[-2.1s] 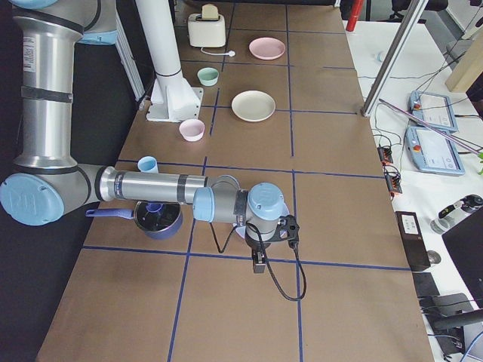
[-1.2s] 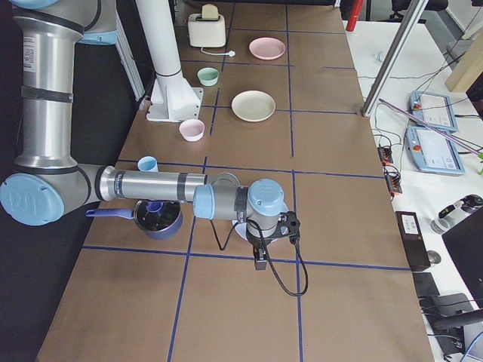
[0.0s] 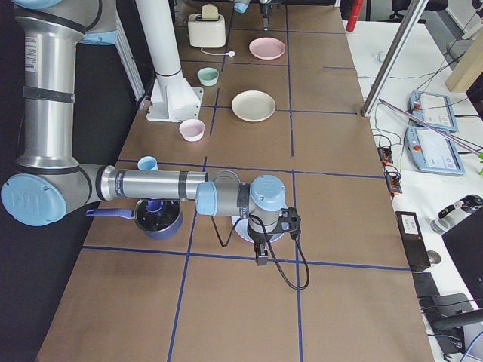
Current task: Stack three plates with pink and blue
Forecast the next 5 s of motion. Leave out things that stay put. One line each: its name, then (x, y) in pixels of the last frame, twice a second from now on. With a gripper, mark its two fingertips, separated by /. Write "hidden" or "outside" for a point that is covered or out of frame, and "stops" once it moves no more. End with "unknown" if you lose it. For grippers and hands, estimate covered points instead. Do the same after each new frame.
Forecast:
pink plate: (267, 48) (267, 49) (267, 50) (267, 54) (263, 70) (258, 85) (254, 94) (251, 100) (253, 104) stops
left gripper: (262, 265)/(262, 259) (262, 265)/(262, 259) (262, 265)/(262, 259) (262, 265)/(262, 259) (262, 265)/(262, 259) (262, 265)/(262, 259) (262, 265)/(262, 259) (262, 265)/(262, 259) (264, 263)/(264, 257) (259, 257)/(259, 251) (252, 249)/(252, 243)
right gripper: (266, 32)/(266, 29) (266, 38)/(266, 35) (266, 42)/(266, 40) (265, 46)/(265, 43) (261, 61)/(261, 58) (257, 75)/(257, 72) (253, 83)/(253, 80) (250, 88)/(250, 85) (256, 81)/(257, 78) outside outside

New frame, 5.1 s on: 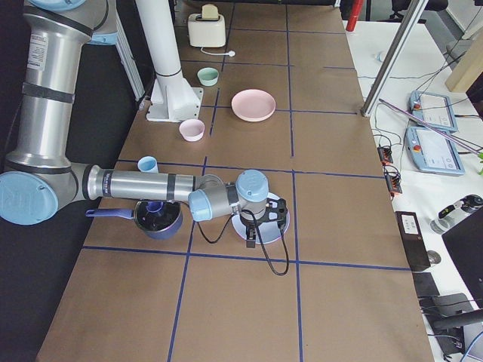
blue plate: (260, 217) (260, 217) (264, 208) (271, 193) (277, 178) (276, 157) (270, 133) (264, 109) (259, 99) (255, 103) (254, 104)
left gripper: (251, 247)/(251, 241) (252, 254)/(253, 246) (257, 246)/(258, 238) (264, 229)/(264, 222) (270, 212)/(271, 206) (269, 187)/(270, 182) (262, 158)/(263, 153) (255, 128)/(255, 125) (250, 116)/(251, 113) (247, 121)/(248, 117) (261, 139)/(262, 135)

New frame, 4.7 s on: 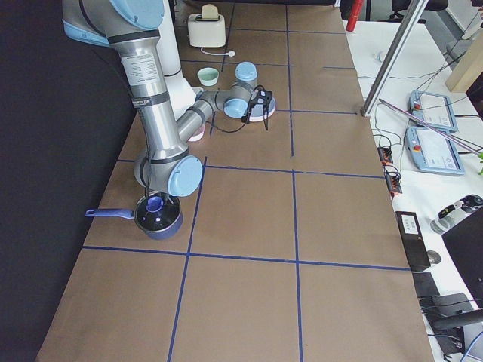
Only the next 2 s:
left gripper: (245, 123)/(247, 118) (272, 150)/(273, 146) (298, 215)/(297, 210) (289, 253)/(287, 247) (269, 282)/(268, 276)

